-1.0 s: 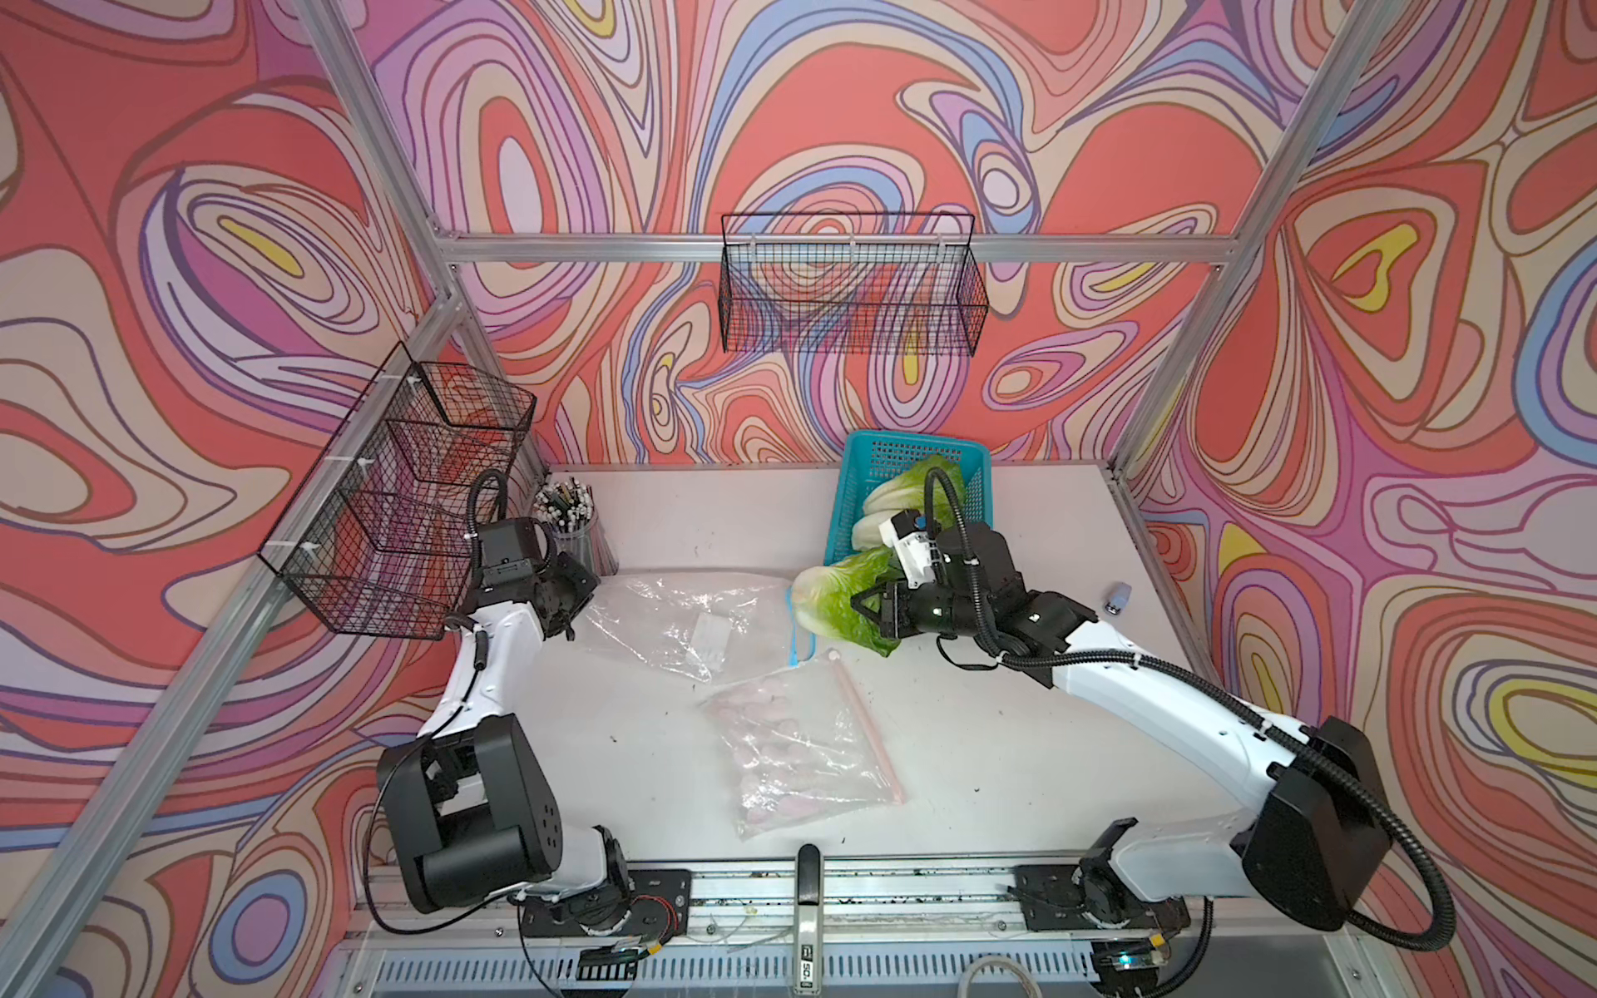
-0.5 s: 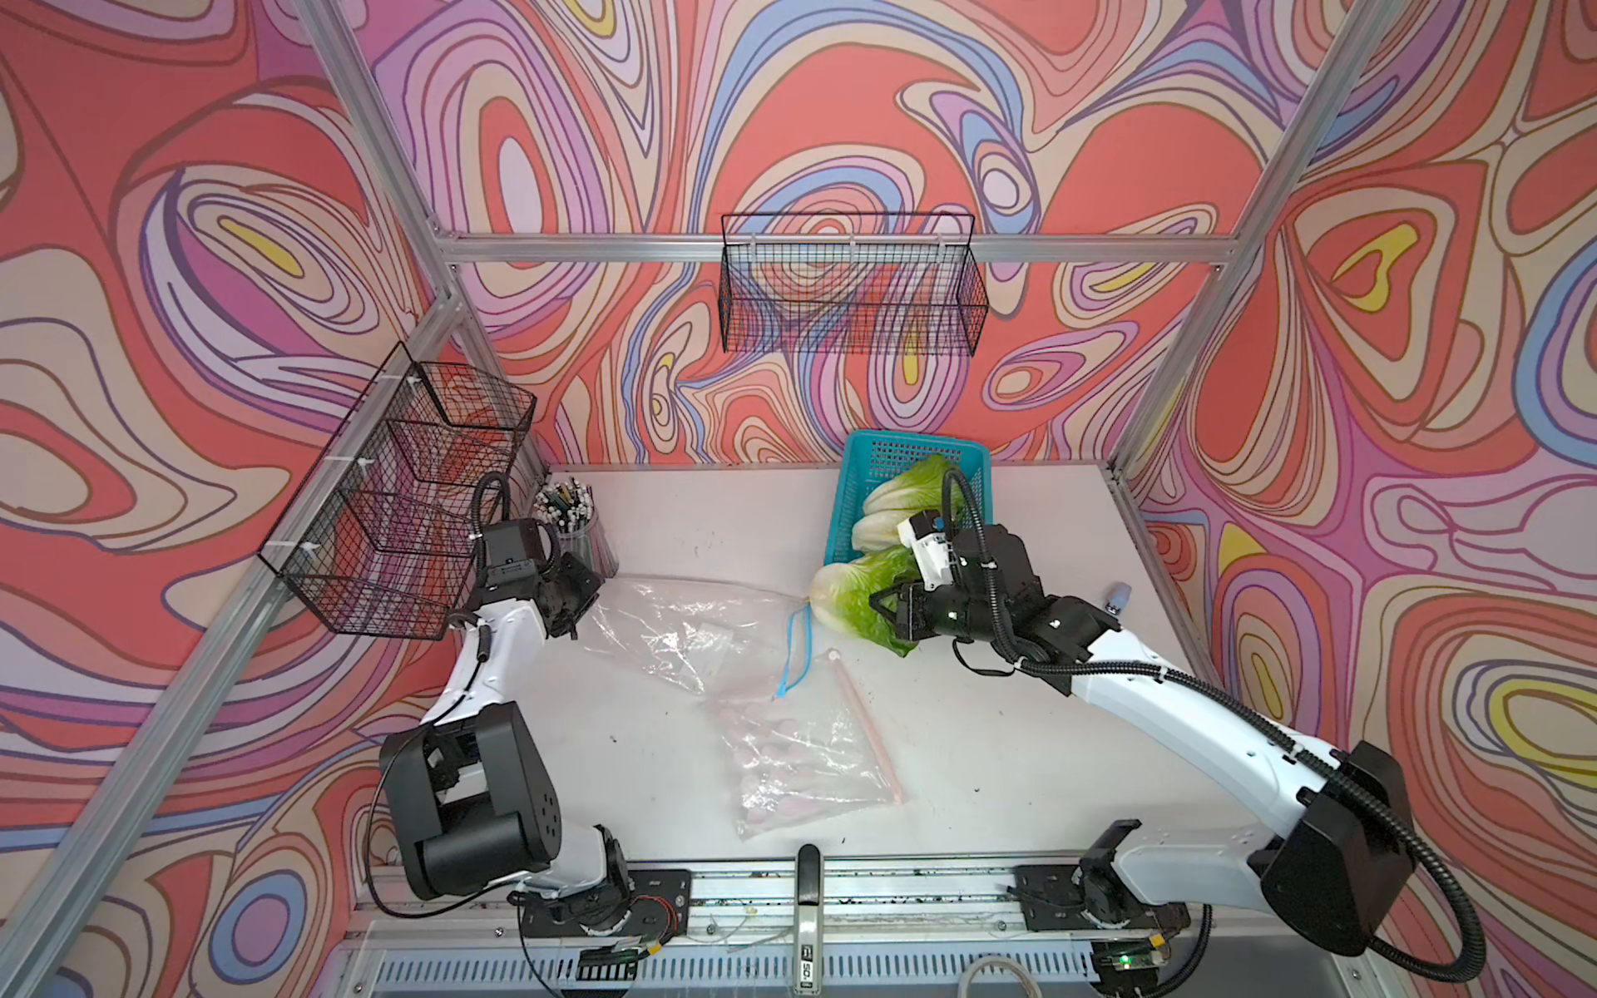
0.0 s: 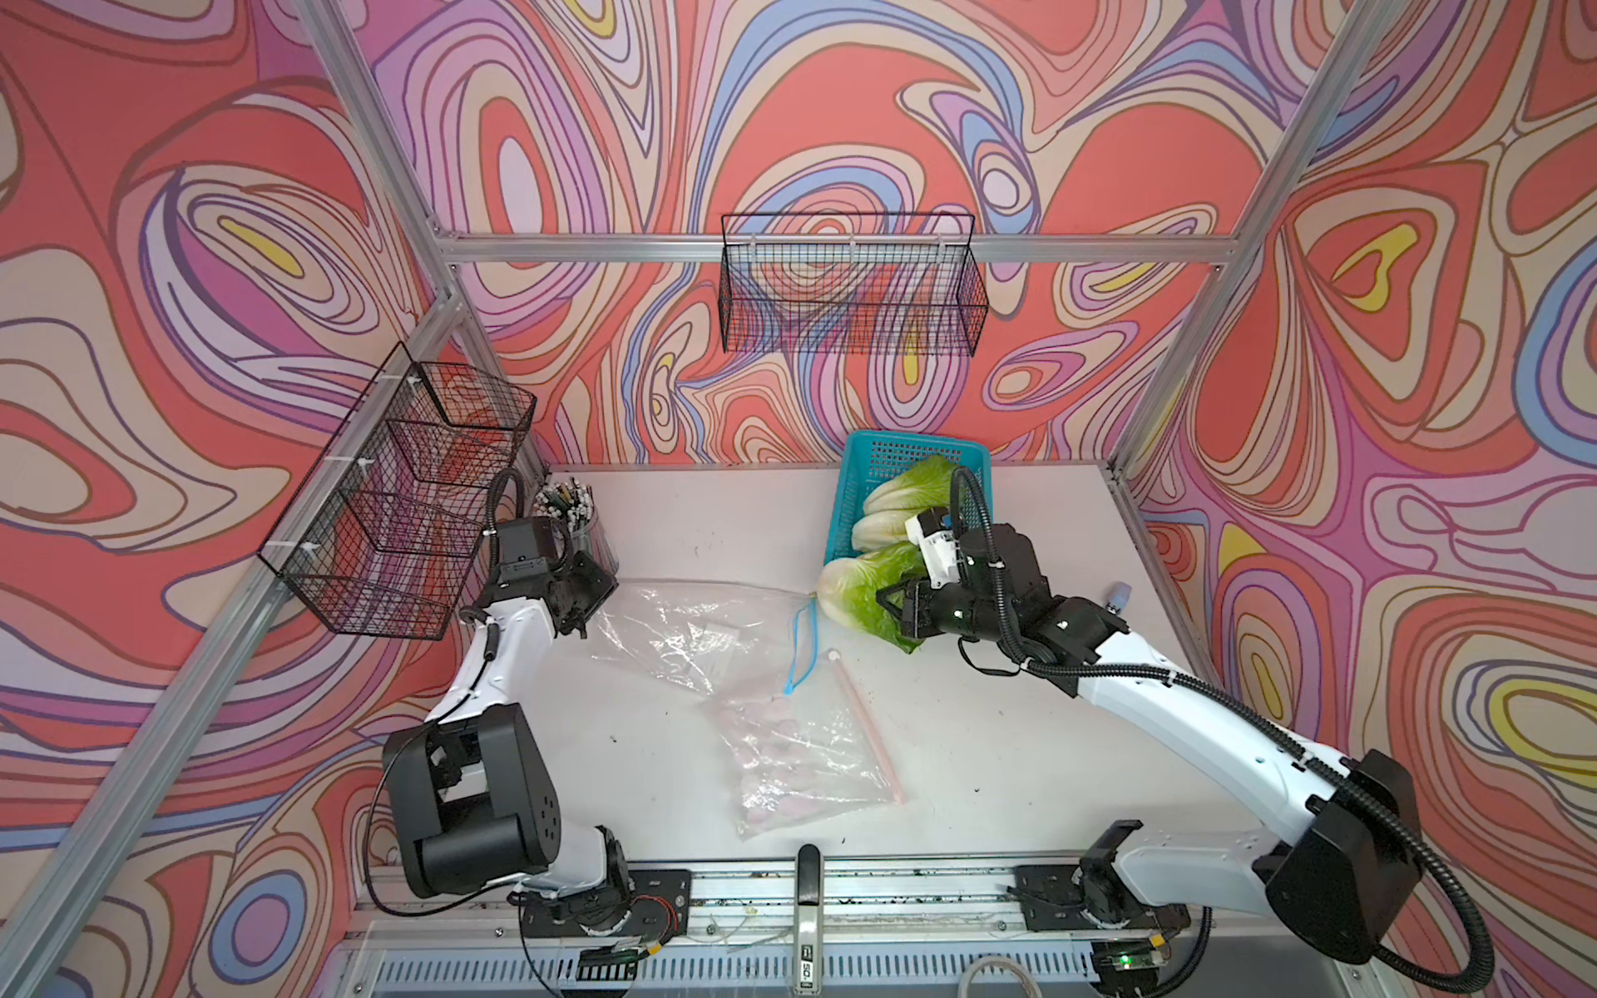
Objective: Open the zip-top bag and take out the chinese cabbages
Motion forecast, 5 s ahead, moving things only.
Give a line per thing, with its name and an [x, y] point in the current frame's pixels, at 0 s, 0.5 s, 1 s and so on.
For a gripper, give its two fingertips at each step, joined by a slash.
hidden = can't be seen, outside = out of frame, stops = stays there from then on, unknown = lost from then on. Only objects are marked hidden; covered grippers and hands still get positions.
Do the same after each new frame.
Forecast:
chinese cabbage: [873, 596] [876, 592] [884, 573] [891, 564] [896, 555] [906, 535] [911, 528] [909, 537] [906, 549] stops
left gripper: [614, 589]/[609, 574] [619, 581]/[609, 566] [624, 574]/[611, 558] [624, 574]/[611, 555] [624, 573]/[611, 553] [630, 564]/[619, 542] [634, 556]/[625, 533] stops
right gripper: [878, 599]/[891, 581] [881, 595]/[894, 577] [889, 577]/[902, 559] [896, 569]/[908, 551] [901, 559]/[914, 541] [911, 539]/[924, 521] [913, 531]/[927, 514] [911, 540]/[925, 522] [911, 554]/[923, 534] [923, 559]/[931, 539] [934, 566]/[939, 541]

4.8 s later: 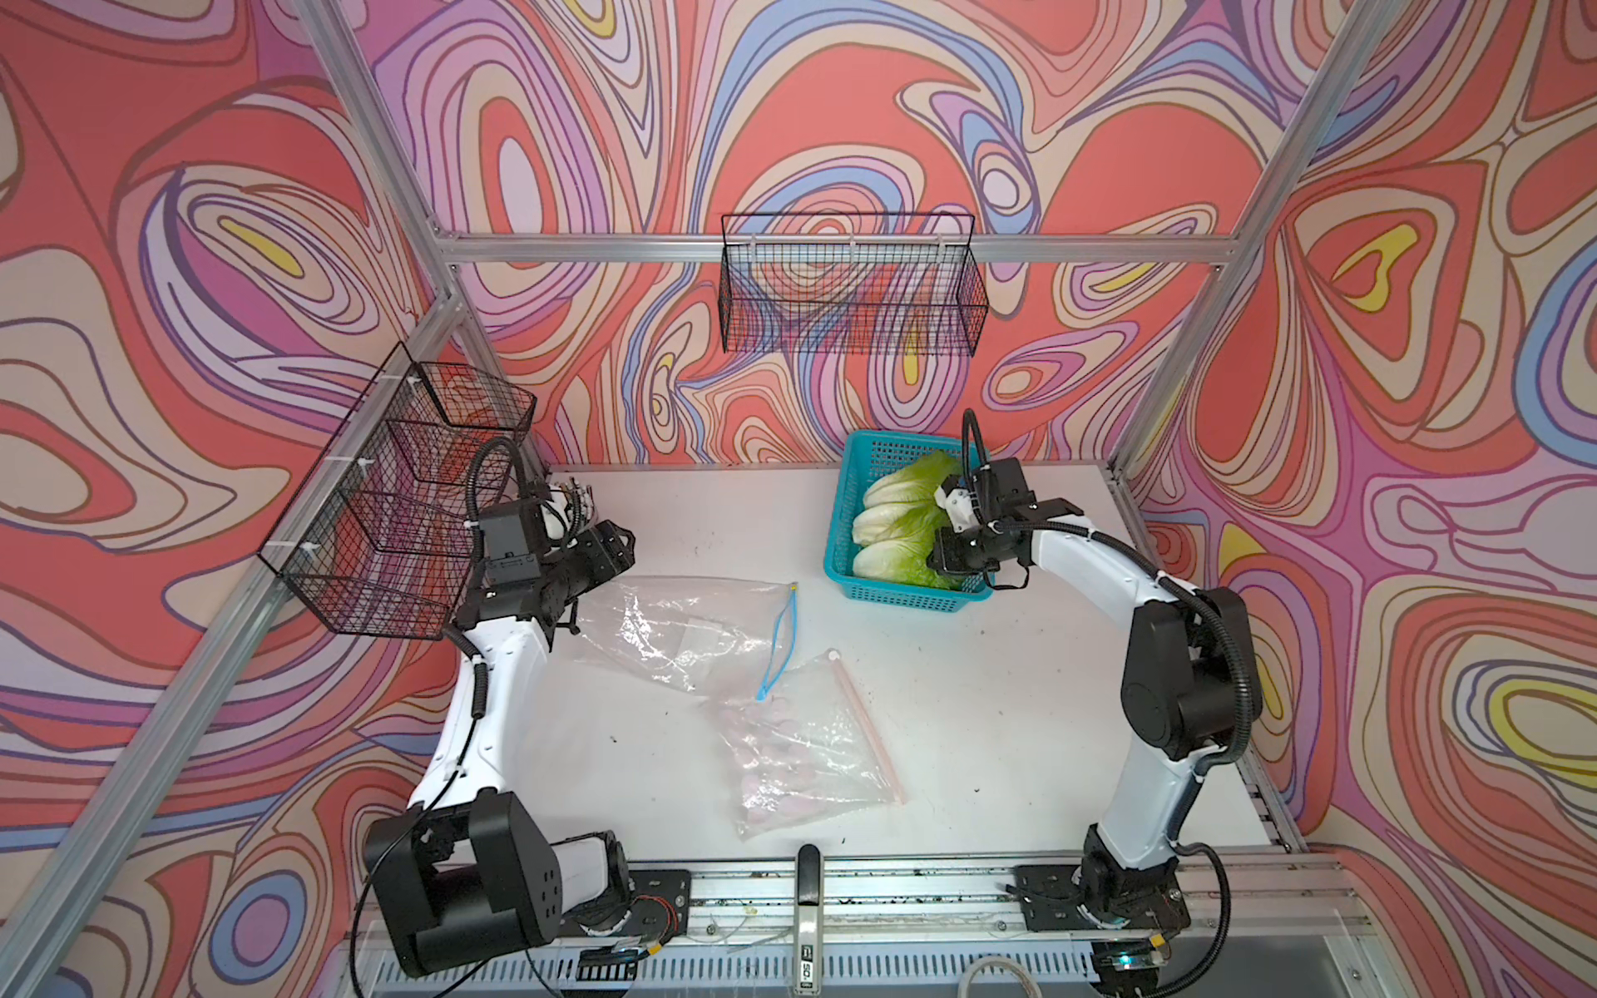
left gripper: [634, 554]/[626, 531] [634, 554]/[626, 531] [634, 554]/[626, 531] [634, 556]/[626, 531] [639, 561]/[632, 535] [653, 573]/[638, 543] [664, 579]/[608, 564] [674, 585]/[577, 585] [686, 596]/[583, 599] [687, 613]/[589, 616] [679, 624]/[584, 629]
right gripper: [928, 564]/[936, 541] [941, 569]/[943, 541] [941, 569]/[946, 539] [949, 559]/[952, 527] [956, 550]/[958, 517] [969, 549]/[977, 517] [988, 563]/[1032, 545] [1007, 576]/[1087, 573] [1006, 584]/[1095, 587] stops

